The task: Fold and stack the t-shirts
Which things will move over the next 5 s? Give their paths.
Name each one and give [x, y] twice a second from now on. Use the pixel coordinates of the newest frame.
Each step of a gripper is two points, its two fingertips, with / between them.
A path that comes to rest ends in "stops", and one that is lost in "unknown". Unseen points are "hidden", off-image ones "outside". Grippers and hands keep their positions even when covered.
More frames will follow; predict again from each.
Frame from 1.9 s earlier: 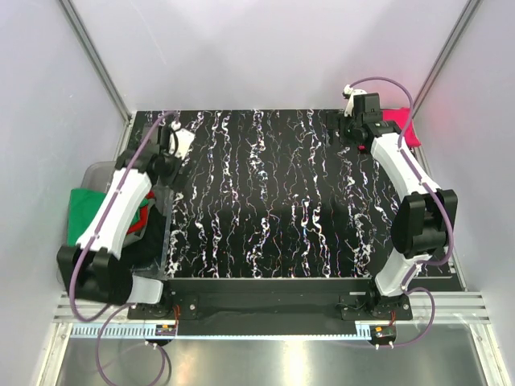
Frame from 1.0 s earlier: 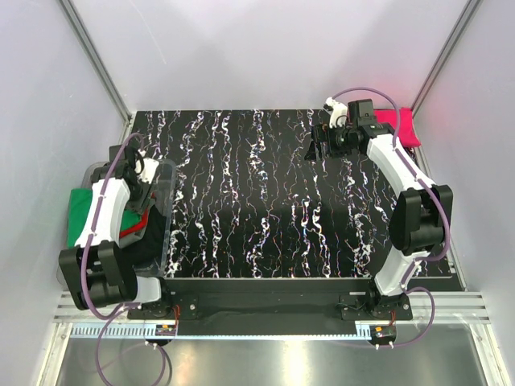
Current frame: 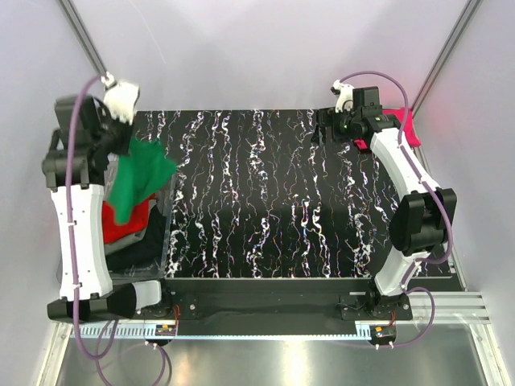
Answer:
green t-shirt: [137, 173] [205, 180] [260, 186] [260, 186] [258, 185] [272, 175] [281, 160] [284, 153] [283, 156] stops
robot's left gripper: [128, 133]/[128, 133] [207, 95]/[209, 97] [211, 180]/[219, 185] [199, 162]/[209, 169] [192, 161]/[203, 168] [189, 156]/[200, 162] [191, 145]/[202, 152] [250, 193]/[257, 204] [290, 188]/[297, 198] [296, 180]/[302, 188] [299, 182]/[301, 185]
robot's right gripper: [313, 141]/[333, 137] [319, 146]/[342, 141] [309, 181]/[321, 167] [289, 226]/[287, 211] [284, 208]/[284, 208] [277, 144]/[277, 144] [279, 50]/[279, 50] [306, 81]/[306, 81] [310, 86]/[310, 86] [312, 99]/[312, 99] [314, 102]/[314, 102]

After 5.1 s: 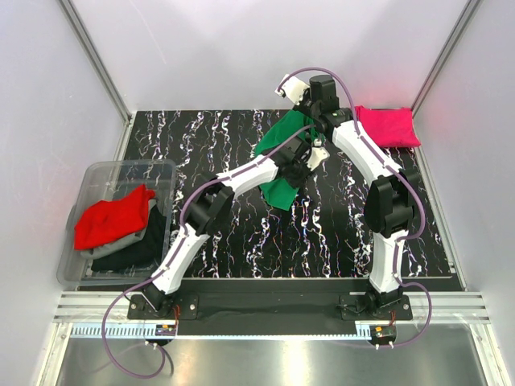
green t-shirt: [286, 157] [286, 157] [286, 157] [282, 166] [275, 194] [261, 193] stops
robot's left gripper: [298, 181]/[302, 185] [298, 182]/[300, 184] [286, 181]/[286, 181] [236, 155]/[236, 155] [214, 151]/[214, 151] [227, 149]/[227, 149] [224, 156]/[224, 156] [222, 161]/[222, 161] stops
robot's right gripper: [314, 102]/[314, 102] [314, 102]/[314, 102] [316, 103]/[316, 103] [335, 109]/[335, 109] [339, 136]/[339, 136] [325, 152]/[343, 142] [322, 191]/[328, 177] [316, 199]/[317, 186] [316, 199]/[316, 188] [315, 194]/[316, 184] [315, 186]/[315, 186]

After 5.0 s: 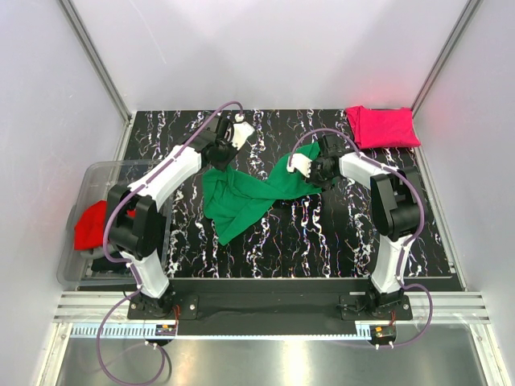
green t-shirt: [262, 191] [267, 190] [276, 190] [278, 182] [277, 182] [277, 181] [276, 181] [274, 180] [268, 178] [269, 187] [274, 199]
robot's left gripper: [226, 163]/[226, 163] [223, 155]/[223, 155] [225, 149]/[225, 149] [224, 154]/[224, 154] [223, 157]/[223, 157] [222, 158]/[222, 158] [222, 158]/[222, 158] [222, 158]/[222, 158] [217, 146]/[217, 146] [203, 95]/[203, 95] [208, 118]/[208, 118]
robot's right gripper: [315, 186]/[315, 186] [321, 159]/[321, 159] [325, 138]/[325, 137] [312, 187]/[313, 177] [305, 221]/[305, 213] [308, 231]/[308, 222] [306, 225]/[306, 217] [307, 214]/[307, 214] [320, 169]/[320, 169] [361, 99]/[361, 99] [356, 168]/[359, 165]

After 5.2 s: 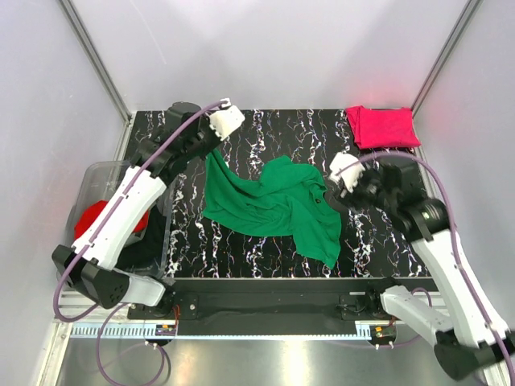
green t-shirt: [276, 205] [279, 206] [280, 207] [280, 207] [280, 206] [280, 202] [285, 169] [304, 167] [323, 165] [306, 197] [280, 212]
robot's left gripper: [211, 135]/[211, 135] [217, 160]/[217, 160] [216, 163]/[216, 163] [217, 166]/[217, 166] [218, 165]/[218, 165] [219, 162]/[219, 162] [207, 112]/[207, 112] [214, 86]/[214, 86] [155, 60]/[155, 60] [204, 107]/[204, 107] [214, 149]/[214, 149]
robot's right gripper: [339, 194]/[350, 177] [293, 151]/[298, 143] [277, 136]/[283, 130] [282, 162]/[288, 157] [280, 161]/[286, 156] [284, 156]/[284, 156] [339, 80]/[339, 80] [388, 80]/[388, 80] [487, 83]/[487, 83] [372, 89]/[372, 89] [332, 125]/[332, 125]

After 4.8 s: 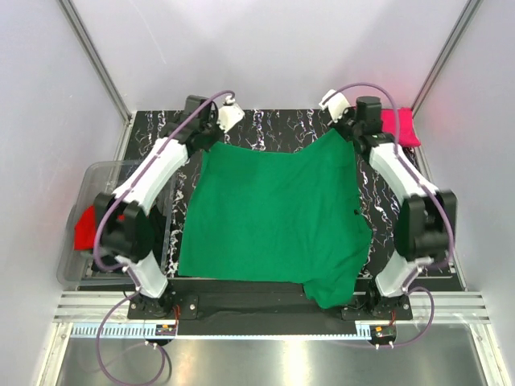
green t-shirt: [278, 217] [284, 205] [286, 189] [285, 188] [285, 187] [285, 188] [285, 194] [285, 199] [285, 203] [285, 202] [285, 197]
robot's left gripper: [210, 137]/[210, 137] [216, 144]/[216, 144] [210, 132]/[210, 132] [211, 124]/[211, 124] [210, 131]/[210, 131] [211, 131]/[211, 131] [201, 140]/[201, 140] [202, 150]/[202, 150] [203, 158]/[203, 158] [204, 149]/[204, 149] [212, 141]/[213, 142]
robot's right gripper: [341, 124]/[341, 124] [327, 115]/[327, 115] [325, 103]/[325, 103] [334, 110]/[334, 110] [342, 113]/[342, 113] [345, 124]/[345, 124] [348, 131]/[348, 131] [349, 142]/[349, 142] [349, 160]/[349, 160] [349, 143]/[349, 143] [345, 129]/[345, 129]

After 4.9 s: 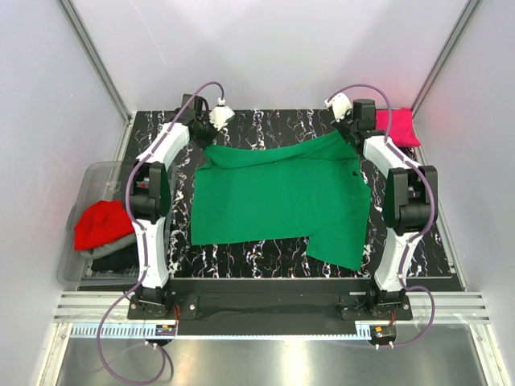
robot's left gripper: [209, 143]/[210, 143] [216, 139]/[217, 140] [203, 136]/[213, 144] [206, 135]/[215, 140] [202, 133]/[211, 137] [201, 139]/[210, 142] [204, 141]/[209, 143] [206, 142]/[206, 142] [204, 131]/[204, 131] [202, 151]/[202, 151] [199, 157]/[199, 157]
robot's right gripper: [346, 129]/[346, 129] [345, 129]/[345, 129] [345, 129]/[345, 129] [344, 128]/[344, 128] [344, 130]/[344, 130] [342, 131]/[342, 131] [341, 129]/[341, 129] [341, 129]/[341, 129] [348, 128]/[348, 128] [351, 144]/[351, 144] [352, 163]/[352, 163]

